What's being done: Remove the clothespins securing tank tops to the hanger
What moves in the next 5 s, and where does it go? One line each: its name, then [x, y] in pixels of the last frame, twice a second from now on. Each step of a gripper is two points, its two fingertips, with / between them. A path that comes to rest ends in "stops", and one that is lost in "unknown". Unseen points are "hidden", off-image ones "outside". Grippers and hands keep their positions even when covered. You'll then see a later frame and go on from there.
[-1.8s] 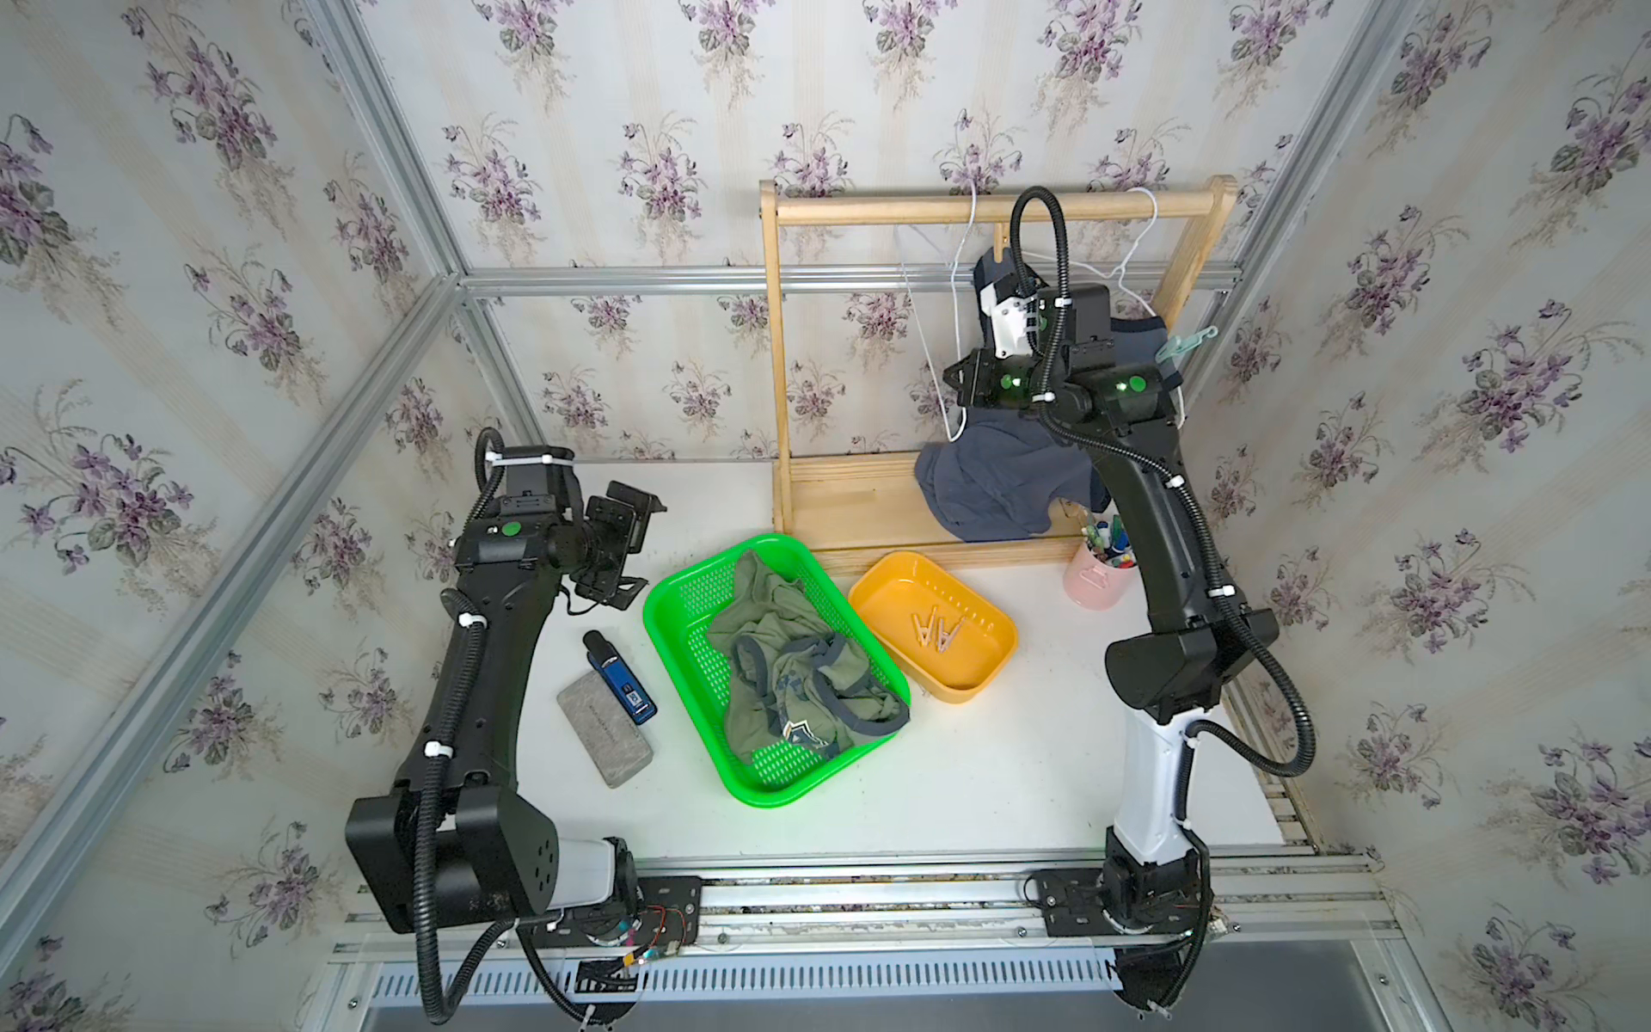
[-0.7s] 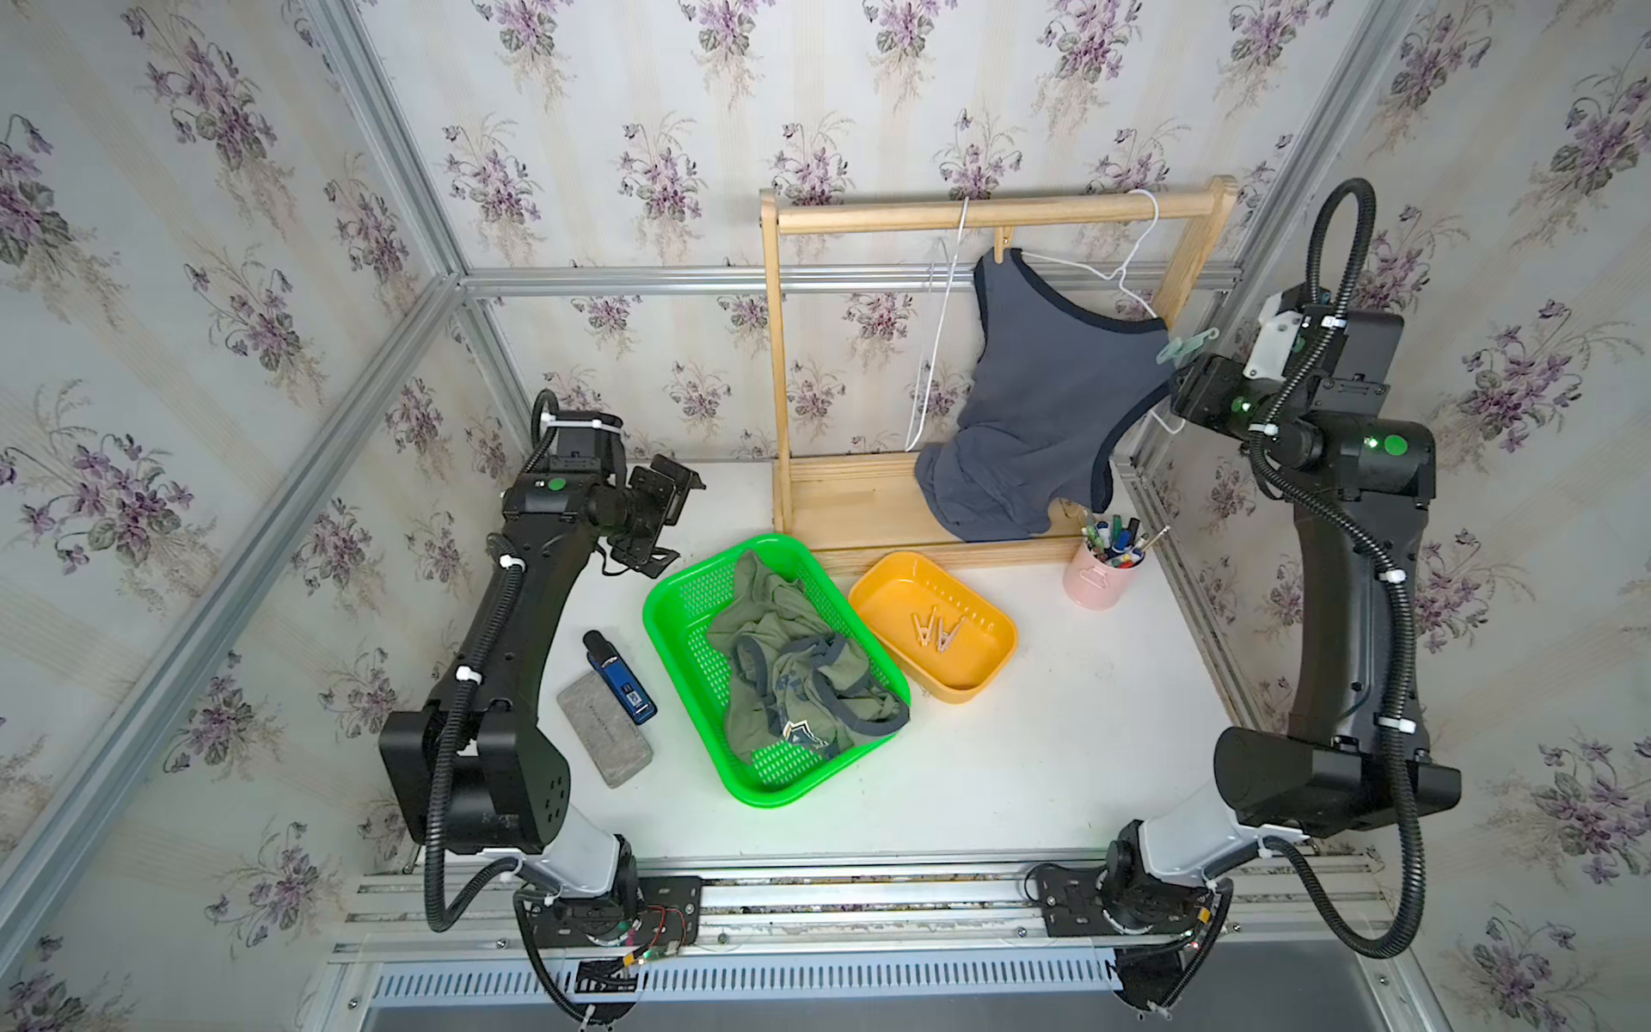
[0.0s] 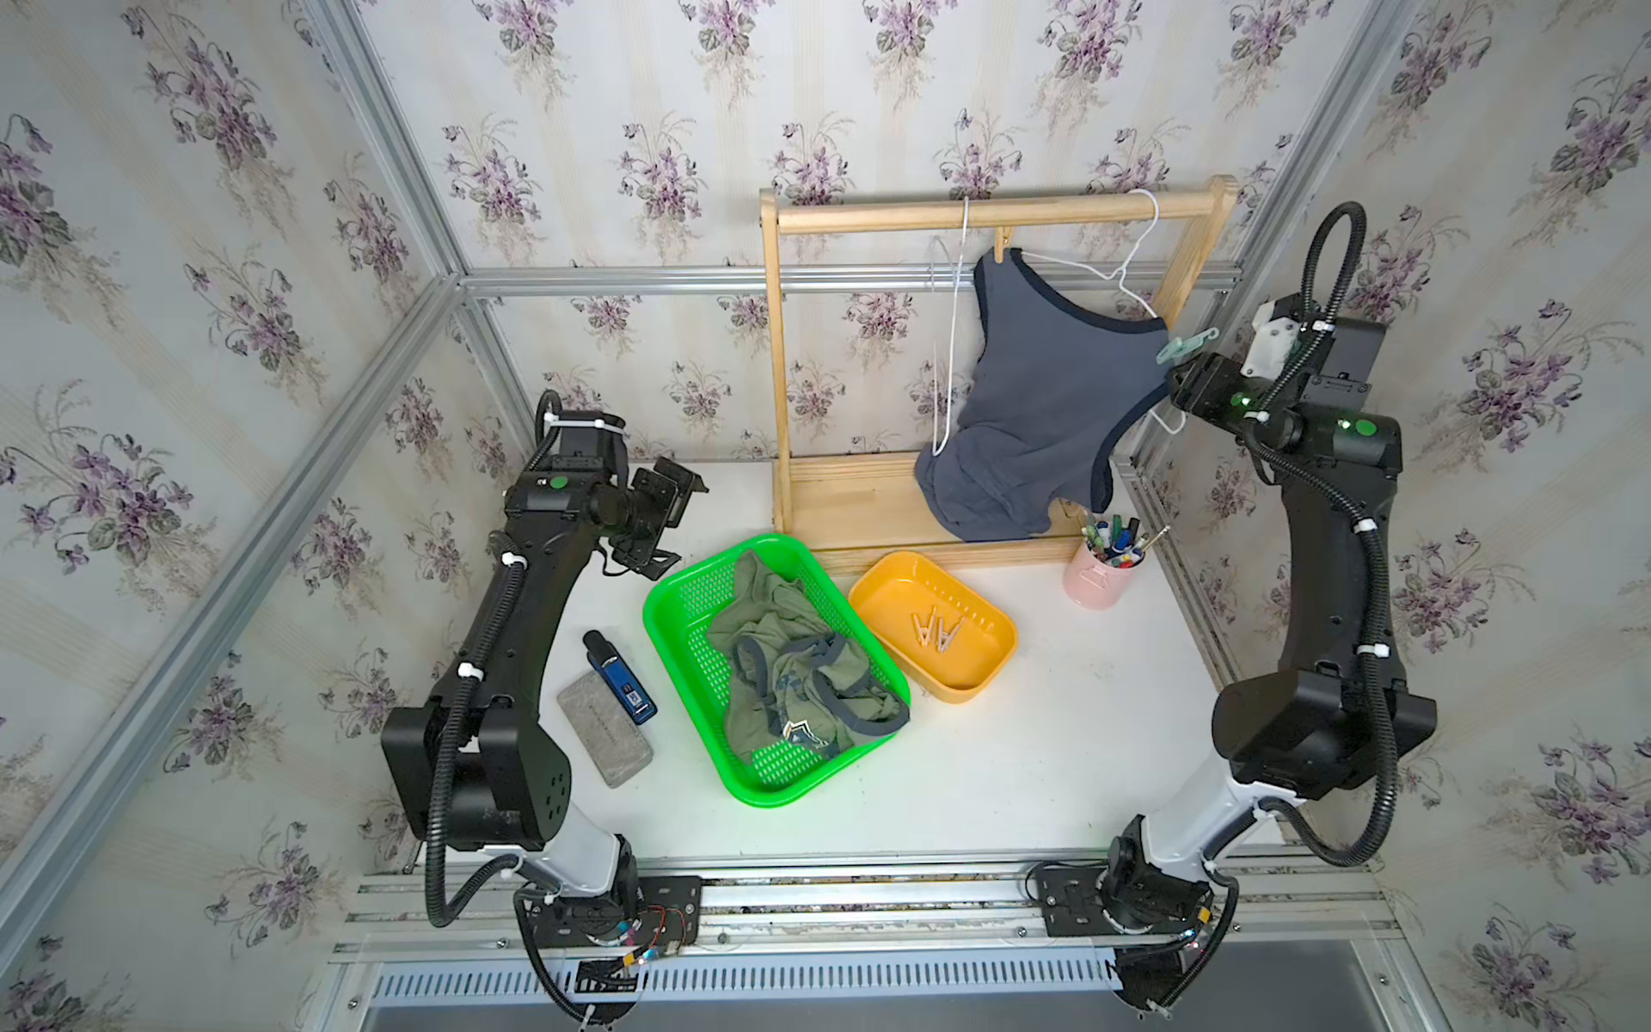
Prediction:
dark blue tank top: [1037, 413] [1034, 413] [1032, 413] [1031, 413] [1031, 415] [1041, 426] [1059, 439] [1064, 451] [1054, 457] stops
pale orange clothespin: [1001, 245] [999, 242] [999, 242] [1000, 243] [1001, 244] [1011, 263] [1040, 282] [1040, 327] [1033, 306] [1026, 281] [1024, 276]
mint green clothespin: [1187, 346] [1177, 349] [1170, 352] [1167, 356] [1158, 355] [1161, 338] [1169, 327] [1160, 308] [1147, 325] [1137, 340] [1135, 343]
left gripper: [707, 485]/[678, 560] [707, 488]/[678, 563] [711, 489]/[683, 564] [718, 487]/[690, 561] [724, 483]/[695, 558] [746, 476]/[709, 547] [760, 470]/[720, 536] [765, 470]/[722, 534] [769, 467]/[728, 531] [769, 465]/[730, 525] [774, 453]/[732, 517]
right gripper: [1169, 369]/[1163, 390] [1161, 374]/[1160, 391] [1155, 377]/[1157, 392] [1148, 377]/[1152, 392] [1137, 374]/[1142, 391] [1145, 360]/[1151, 385] [1158, 350]/[1163, 373] [1169, 318]/[1174, 342] [1150, 337]/[1155, 359] [1142, 346]/[1151, 382] [1172, 285]/[1184, 338]

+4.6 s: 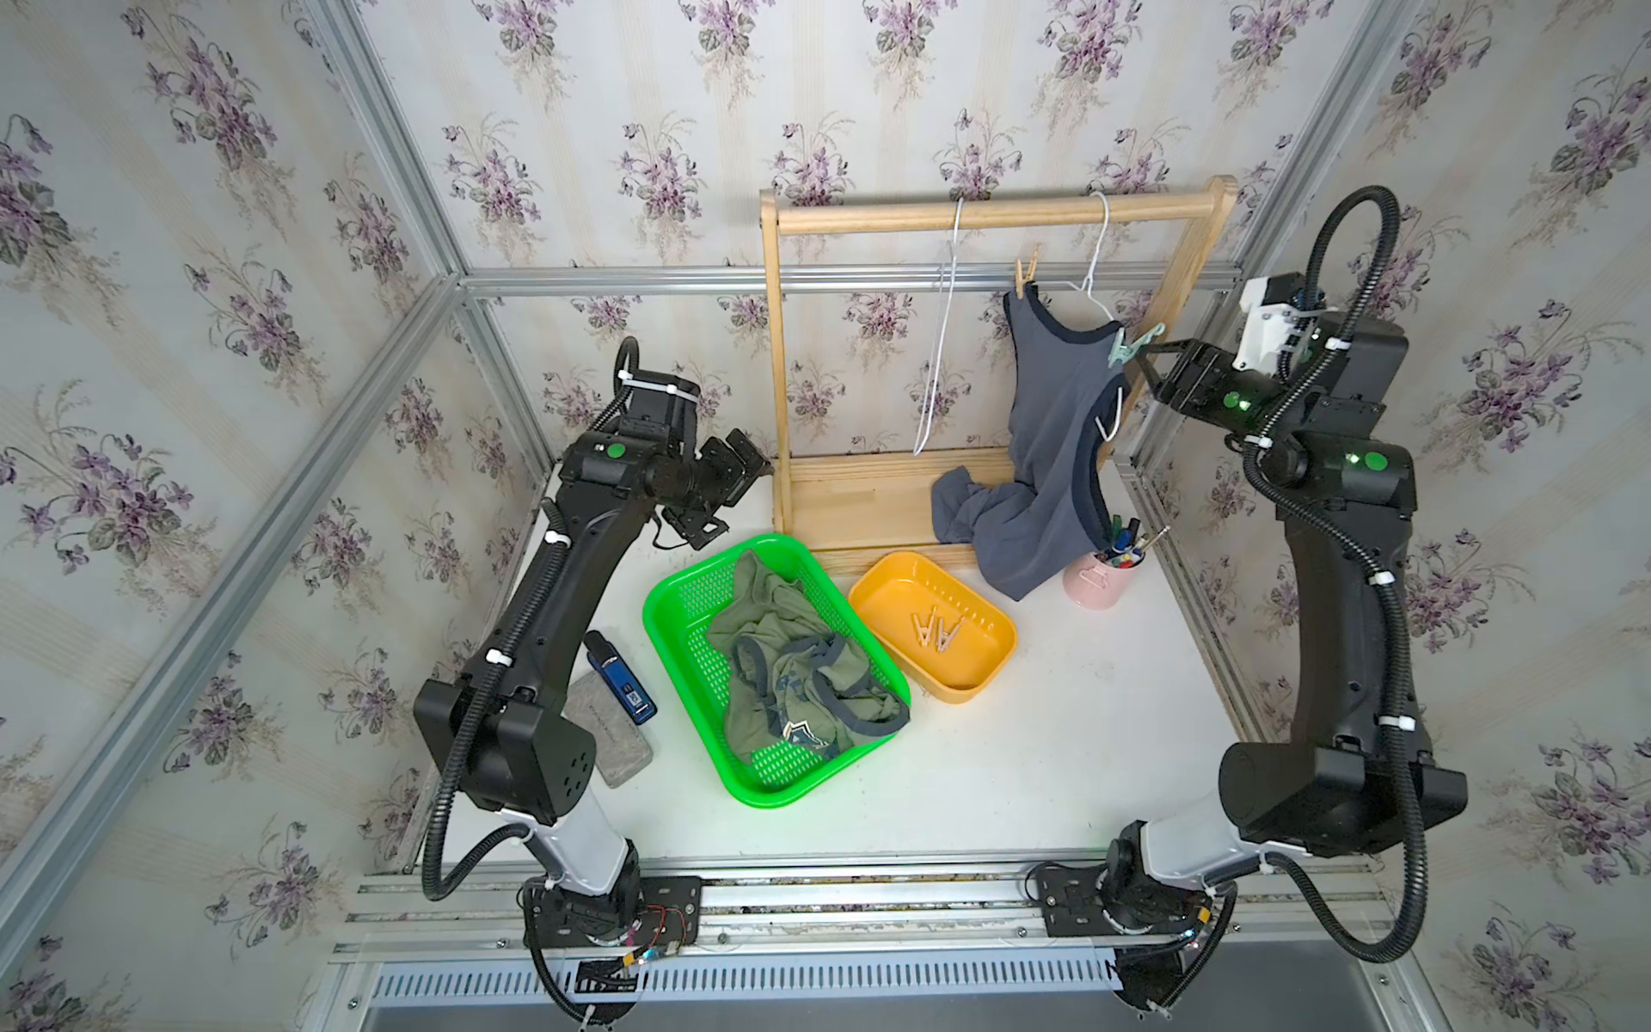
white wire hanger: [1076, 325] [1076, 325] [1074, 325] [1068, 325] [1066, 328] [1058, 325] [1058, 325] [1058, 313] [1058, 304] [1042, 415] [1014, 521]
dark blue tank top: [1045, 457] [1045, 457] [1044, 457] [1041, 460] [1035, 476] [1022, 464] [1022, 464] [1020, 458] [1014, 428] [1022, 488] [1006, 550]
pale orange clothespin: [1024, 276] [1024, 276] [1025, 276] [1033, 276] [1063, 276] [1109, 271] hidden [1064, 220] [1042, 196] [1014, 312] [967, 428]
mint green clothespin: [1135, 343] [1134, 343] [1125, 345] [1102, 350] [1077, 348] [1037, 346] [1039, 346] [1059, 362] [1091, 366] [1083, 464] [1065, 588]
left gripper: [769, 464]/[730, 524] [773, 451]/[732, 515] [772, 445]/[731, 506] [774, 441]/[733, 501] [774, 441]/[735, 503] [771, 449]/[735, 511] [769, 451]/[733, 511] [768, 452]/[729, 516] [776, 444]/[735, 506] [797, 454]/[748, 508] [859, 493]/[800, 544]
right gripper: [1140, 348]/[1151, 387] [1163, 284]/[1175, 335] [1115, 287]/[1136, 332] [1091, 300]/[1118, 343] [1152, 268]/[1173, 314] [1148, 289]/[1169, 330] [1056, 294]/[1084, 330] [1052, 306]/[1061, 321] [1060, 299]/[1065, 312] [1042, 397]/[1047, 408] [1024, 521]/[1029, 531]

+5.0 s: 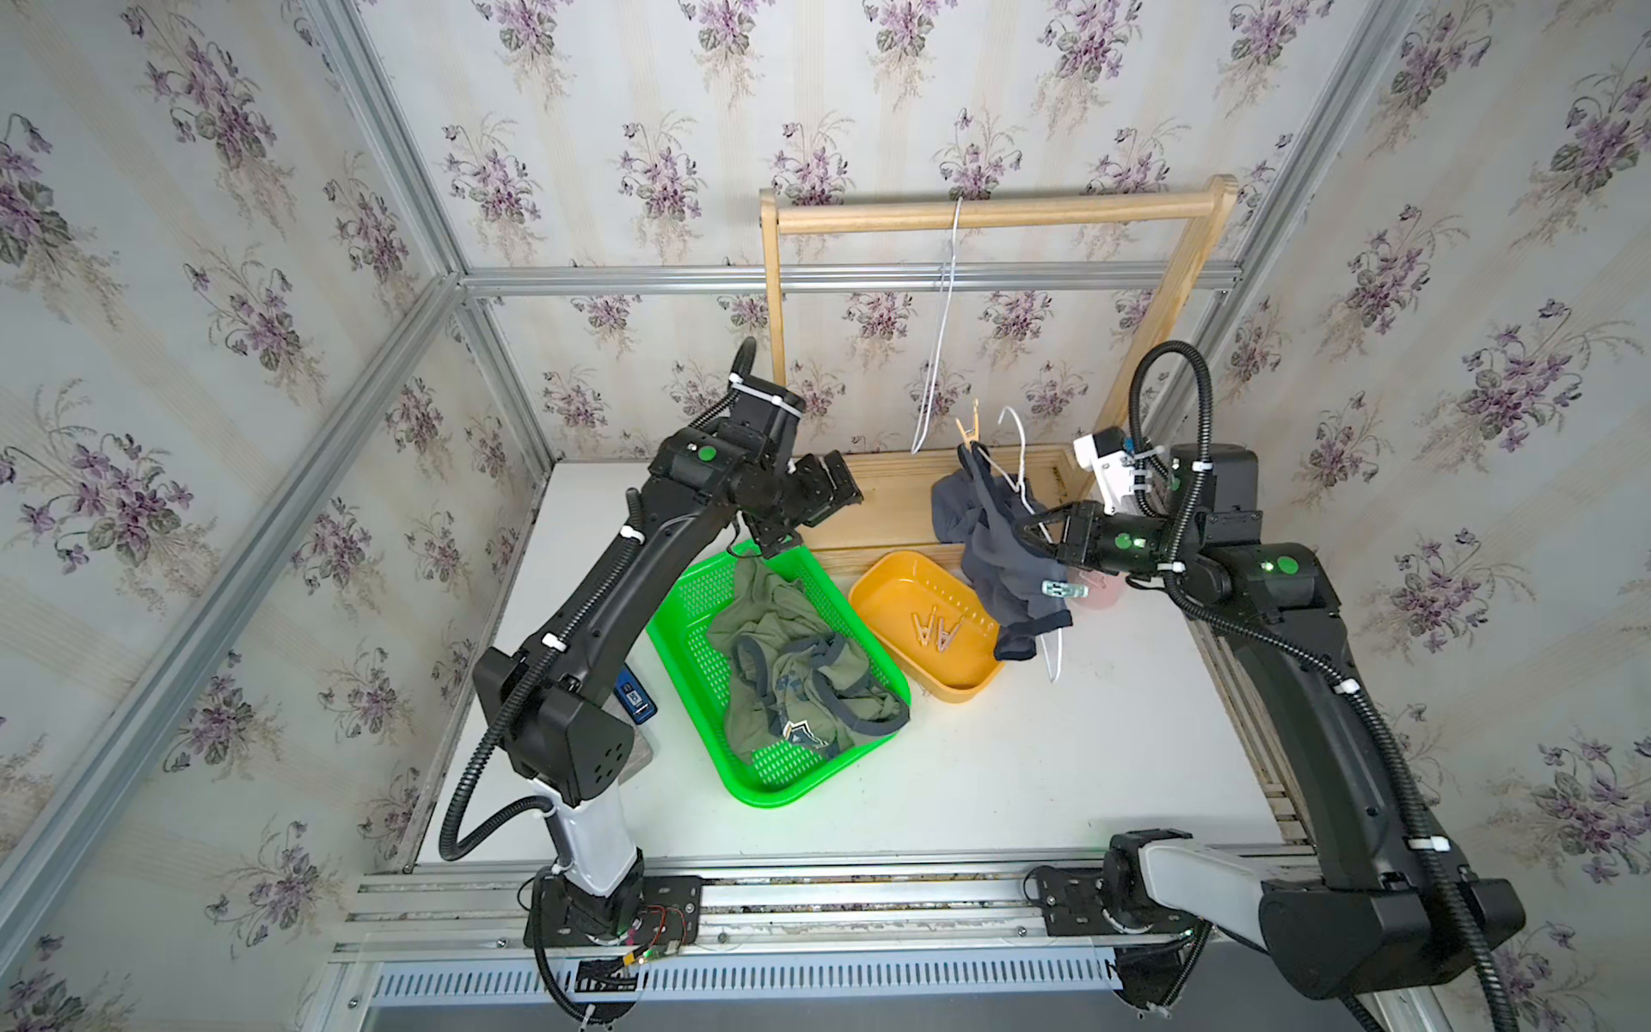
white wire hanger: [1014, 521] [983, 609] [972, 625] [969, 631] [975, 639] [982, 652] [1005, 592] [1011, 550] [1019, 471] [1014, 366] [947, 362]
dark blue tank top: [1006, 550] [993, 575] [988, 585] [986, 589] [989, 592] [993, 596] [1000, 572] [999, 556] [1001, 513] [985, 450] [918, 455]
pale orange clothespin: [967, 428] [916, 526] [892, 548] [881, 554] [881, 548] [877, 537] [894, 558] [910, 601] stops
mint green clothespin: [1065, 588] [1032, 681] [1025, 701] [1024, 711] [1030, 724] [1032, 735] [1049, 677] [1055, 637] [1070, 571] [1081, 485] [1039, 496]
left gripper: [859, 493]/[800, 544] [898, 516]/[838, 570] [905, 518]/[853, 576] [897, 531]/[868, 564] [882, 536]/[873, 548] [875, 524]/[867, 537] [891, 543]/[881, 556] [929, 559]/[892, 608] [914, 519]/[871, 580] [875, 494]/[828, 553] [851, 500]/[807, 560]
right gripper: [1024, 521]/[1029, 531] [988, 614]/[993, 624] [975, 634]/[980, 645] [971, 642]/[976, 653] [974, 652]/[980, 662] [980, 665]/[985, 675] [1004, 601]/[1010, 611] [1011, 560]/[1016, 570] [1015, 478]/[1020, 489] [1010, 373]/[1014, 386] [947, 378]/[949, 390]

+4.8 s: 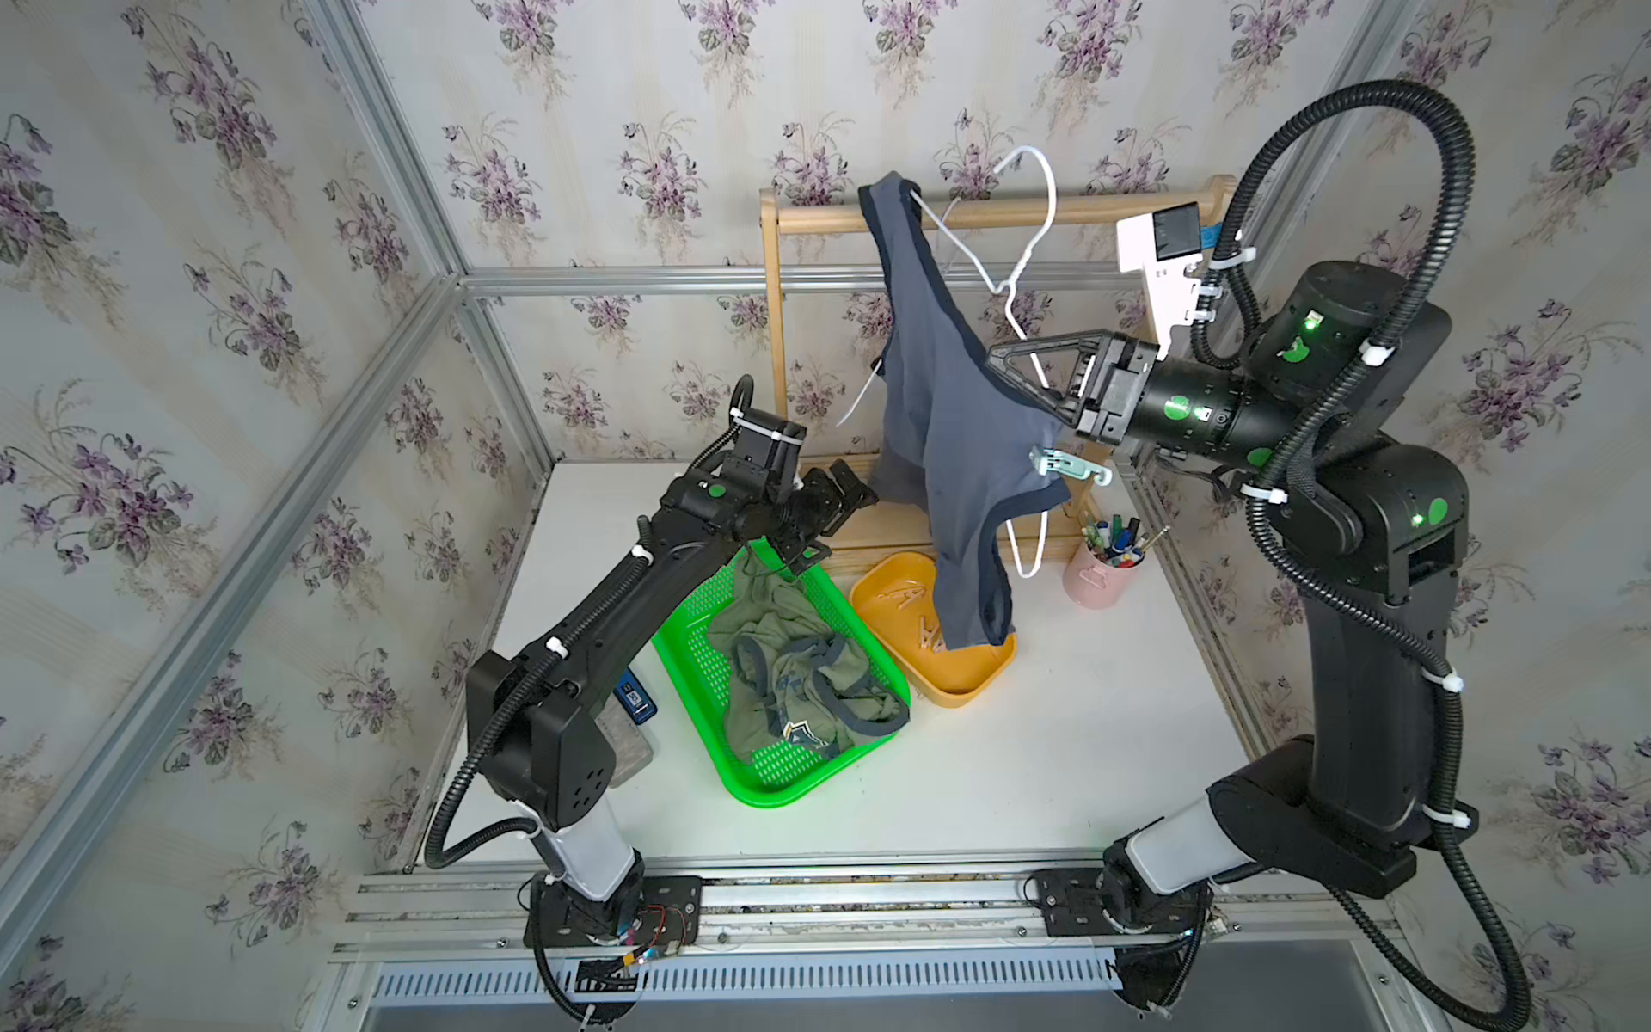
white wire hanger: [988, 338] [885, 398] [802, 429] [748, 473] [820, 497] [838, 526] [835, 558] [831, 590] [831, 603] stops
dark blue tank top: [957, 433] [860, 487] [798, 512] [770, 551] [801, 605] [811, 628] [813, 643] [815, 658] stops
mint green clothespin: [1068, 467] [995, 540] [943, 592] [901, 618] [924, 580] [930, 589] [928, 612] [926, 635] [916, 647] [904, 654] [894, 657]
left gripper: [875, 495]/[828, 555] [816, 506]/[774, 568] [743, 512]/[714, 576] [699, 518]/[675, 582] [710, 523]/[674, 587] [728, 524]/[690, 584] [744, 524]/[708, 579] [760, 524]/[726, 574] [767, 525]/[743, 559] [763, 526]/[748, 548] [749, 526]/[736, 546]
right gripper: [988, 348]/[991, 361] [885, 421]/[887, 434] [815, 463]/[817, 476] [765, 503]/[768, 515] [826, 501]/[829, 511] [843, 523]/[847, 533] [843, 554]/[848, 564] [843, 585]/[849, 595] [838, 597]/[844, 610] [837, 609]/[847, 626] [847, 630]/[863, 650]

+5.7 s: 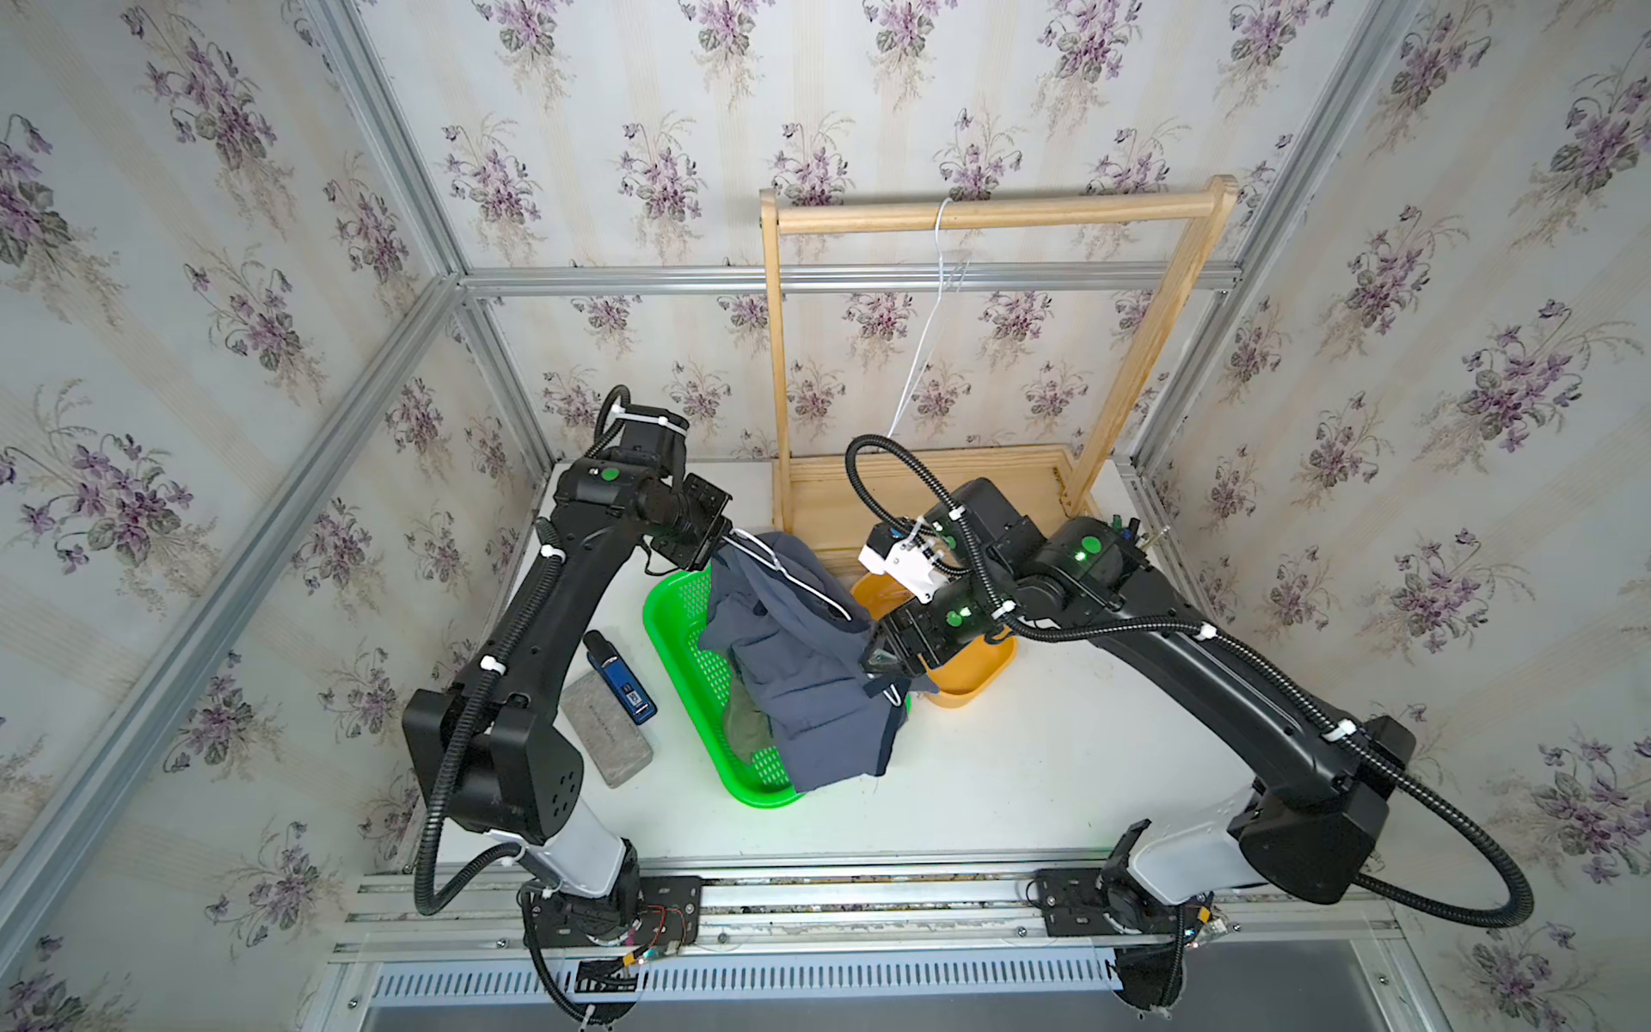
white wire hanger: [808, 604] [805, 606] [803, 606] [794, 610] [789, 616] [789, 620] [788, 622] [784, 622] [777, 627] [797, 645] [804, 657]
mint green clothespin: [880, 660] [873, 658] [868, 656] [920, 636] [959, 644] [967, 655] stops
left gripper: [730, 526]/[720, 542] [726, 529]/[717, 542] [723, 529]/[715, 542] [714, 532]/[706, 545] [709, 537]/[702, 550] [709, 541]/[702, 553] [709, 540]/[701, 553] [707, 537]/[699, 550] [712, 537]/[702, 552] [702, 547]/[686, 578] [715, 552]/[689, 626]
right gripper: [862, 658]/[885, 684] [859, 660]/[878, 684] [867, 656]/[879, 669] [923, 635]/[931, 645] [934, 604]/[954, 613] [838, 575]/[867, 593] [752, 569]/[782, 593] [751, 591]/[782, 606] [779, 591]/[795, 606] [826, 627]/[844, 645] [843, 587]/[871, 618]

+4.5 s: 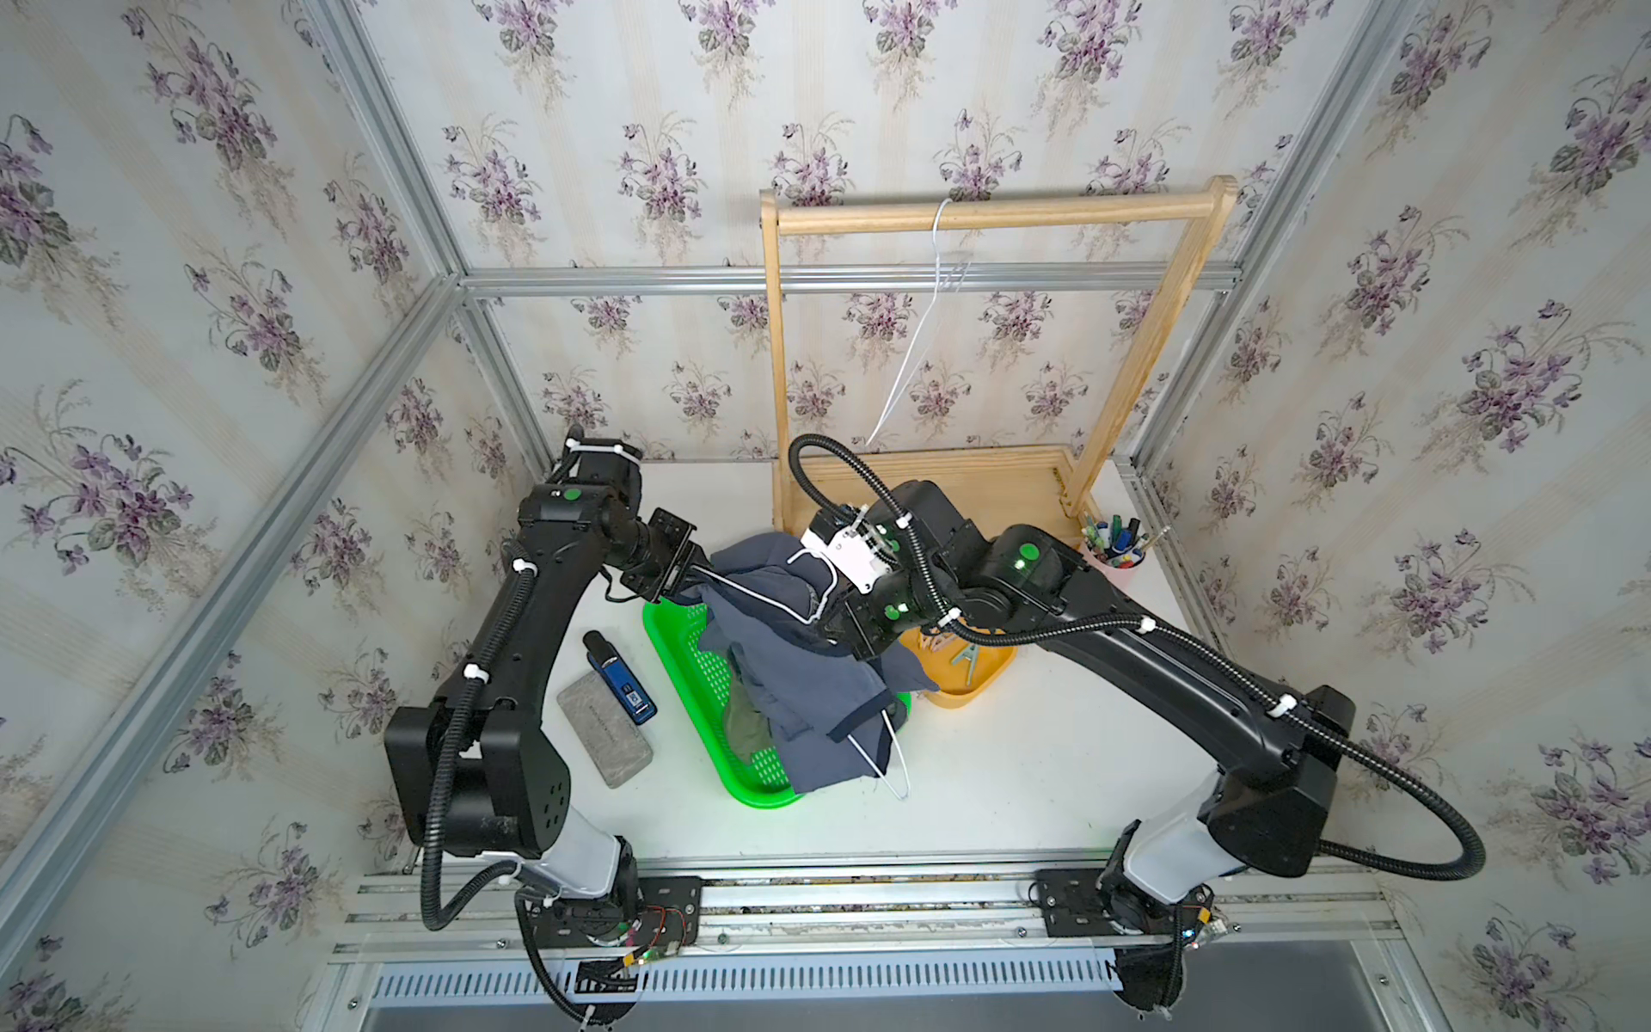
left gripper: [702, 547]/[686, 578] [715, 552]/[689, 626] [719, 551]/[691, 622] stops
right gripper: [825, 627]/[843, 645] [843, 587]/[871, 618] [831, 596]/[847, 618] [831, 622]/[850, 635] [821, 620]/[840, 635] [815, 613]/[830, 628] [815, 612]/[825, 622] [820, 606]/[827, 614] [829, 580]/[837, 590] [826, 581]/[838, 592] [813, 599]/[833, 611]

